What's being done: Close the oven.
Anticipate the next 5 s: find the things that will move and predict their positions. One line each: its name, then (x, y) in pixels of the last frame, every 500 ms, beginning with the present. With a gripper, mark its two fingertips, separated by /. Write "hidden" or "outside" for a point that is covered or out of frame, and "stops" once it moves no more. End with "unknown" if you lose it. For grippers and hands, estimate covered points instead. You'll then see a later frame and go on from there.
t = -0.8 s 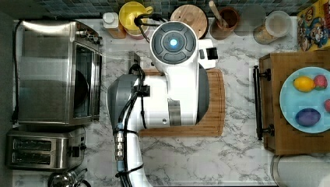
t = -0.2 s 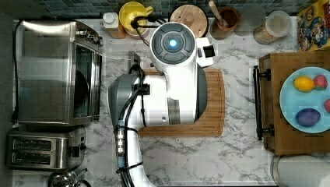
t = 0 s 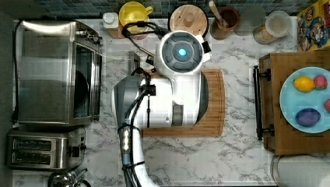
gripper: (167, 67)/(162, 65) (159, 72)/(155, 71) (155, 82)/(151, 81) (149, 81)/(145, 81) (142, 88)/(139, 87) (151, 86)/(147, 86) (146, 92)/(142, 92) (145, 92)/(142, 92) (141, 91)/(138, 91) stops

